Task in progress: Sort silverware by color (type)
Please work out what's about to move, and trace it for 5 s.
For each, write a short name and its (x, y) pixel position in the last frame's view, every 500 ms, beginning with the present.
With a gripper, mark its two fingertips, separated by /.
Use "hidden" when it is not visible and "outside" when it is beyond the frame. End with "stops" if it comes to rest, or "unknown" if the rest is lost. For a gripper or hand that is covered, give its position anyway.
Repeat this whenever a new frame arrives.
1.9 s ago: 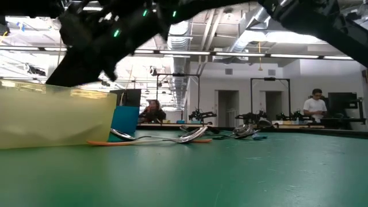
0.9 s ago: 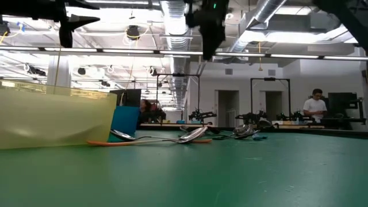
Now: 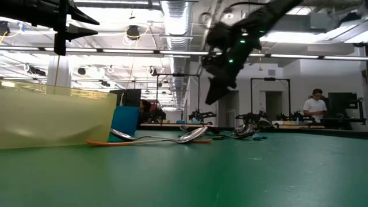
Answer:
blue-handled metal spoon: (253, 132) (253, 132) (253, 132) (254, 132) (254, 132) (256, 132) (258, 133) (258, 133) (258, 133) (258, 133) (263, 133)
robot's left gripper: (98, 33)/(100, 26) (97, 34)/(99, 28) (97, 35)/(99, 28) (97, 36)/(99, 29) (97, 37)/(99, 30) (97, 39)/(99, 32) (97, 39)/(99, 32) (97, 40)/(99, 33) stops
robot's right gripper: (207, 105)/(209, 105) (209, 112)/(210, 112) (211, 123)/(215, 120) (215, 133)/(219, 128) (214, 134)/(218, 129) (216, 134)/(216, 134) (218, 108)/(220, 107) (233, 103)/(244, 104) (211, 120)/(220, 119) (232, 128)/(239, 127) (238, 130)/(245, 131)

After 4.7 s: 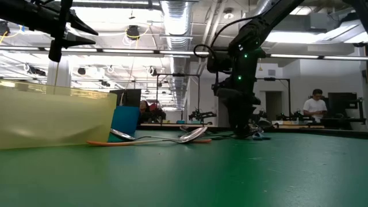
dark-handled metal spoon: (223, 134) (224, 135) (224, 135) (218, 122) (206, 101) (179, 70) (154, 53) (127, 58) (113, 69) (110, 78) (107, 87)
blue-handled metal spoon: (259, 133) (266, 133) stops
robot's right gripper: (233, 130)/(241, 129) (246, 131)/(250, 131) (251, 131)/(252, 131) (250, 126)/(250, 126) (237, 106)/(237, 106) (201, 88)/(201, 88) (172, 61)/(172, 61) (135, 72)/(135, 72) (120, 90)/(120, 90) (128, 96)/(128, 96) (126, 105)/(126, 105)

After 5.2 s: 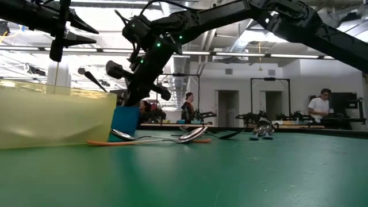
robot's left gripper: (97, 42)/(99, 35) (97, 42)/(99, 36) (97, 43)/(99, 36) (97, 42)/(99, 36) (97, 42)/(99, 35) (97, 42)/(99, 36) (97, 43)/(99, 36) (95, 48)/(98, 42) (95, 48)/(98, 41) (95, 49)/(98, 42) (95, 51)/(97, 44)
robot's right gripper: (127, 107)/(127, 107) (126, 116)/(126, 116) (124, 116)/(128, 117) (129, 96)/(135, 99) (162, 44)/(167, 47) (218, 22)/(222, 25) (251, 9)/(256, 12) (222, 39)/(227, 44) (185, 82)/(189, 87) (169, 80)/(174, 85) (164, 77)/(170, 83)

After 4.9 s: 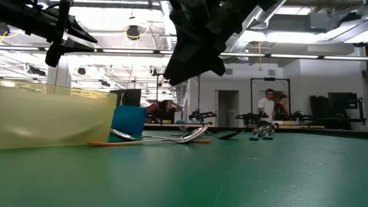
robot's left gripper: (95, 51)/(97, 44) (94, 51)/(97, 44) (93, 53)/(96, 47) (91, 55)/(94, 49) (91, 55)/(95, 50) (90, 56)/(94, 51) (88, 60)/(92, 55) (87, 60)/(91, 55) (87, 60)/(91, 55) (87, 60)/(91, 55) (85, 65)/(89, 60)
robot's right gripper: (165, 78)/(171, 84) (165, 80)/(170, 85) (185, 94)/(189, 96) (217, 97)/(218, 99) (221, 87)/(222, 90) (236, 99)/(236, 101) (232, 98)/(235, 98) (230, 110)/(235, 110) (226, 130)/(231, 128) (234, 137)/(238, 136) (237, 137)/(237, 137)

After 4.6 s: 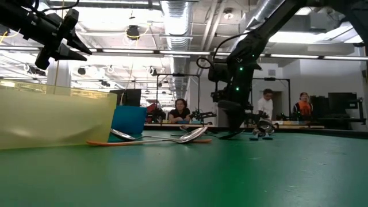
robot's left gripper: (87, 60)/(91, 55) (84, 66)/(89, 61) (84, 66)/(89, 61) (84, 66)/(89, 61) (82, 69)/(87, 64) (79, 74)/(84, 69) stops
robot's right gripper: (236, 137)/(238, 136) (236, 135)/(236, 135) (225, 98)/(225, 98) (247, 43)/(247, 43) outside outside outside outside outside outside outside

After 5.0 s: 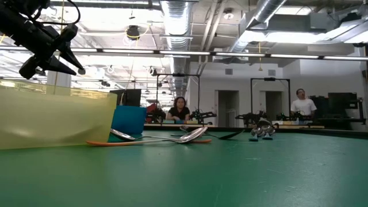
robot's left gripper: (76, 74)/(82, 70) (76, 74)/(82, 70) (80, 74)/(85, 68) (69, 85)/(75, 79) (69, 85)/(75, 80) (66, 87)/(72, 82) (66, 87)/(72, 82) (65, 87)/(71, 83) (62, 88)/(69, 84) (89, 60)/(92, 53) (100, 12)/(98, 3)
robot's right gripper: outside outside outside (291, 3)/(294, 10) (254, 2)/(257, 8) (245, 3)/(246, 9) (247, 16)/(249, 21) (245, 27)/(247, 32) (236, 47)/(237, 52) (221, 79)/(222, 83) (241, 29)/(241, 37)

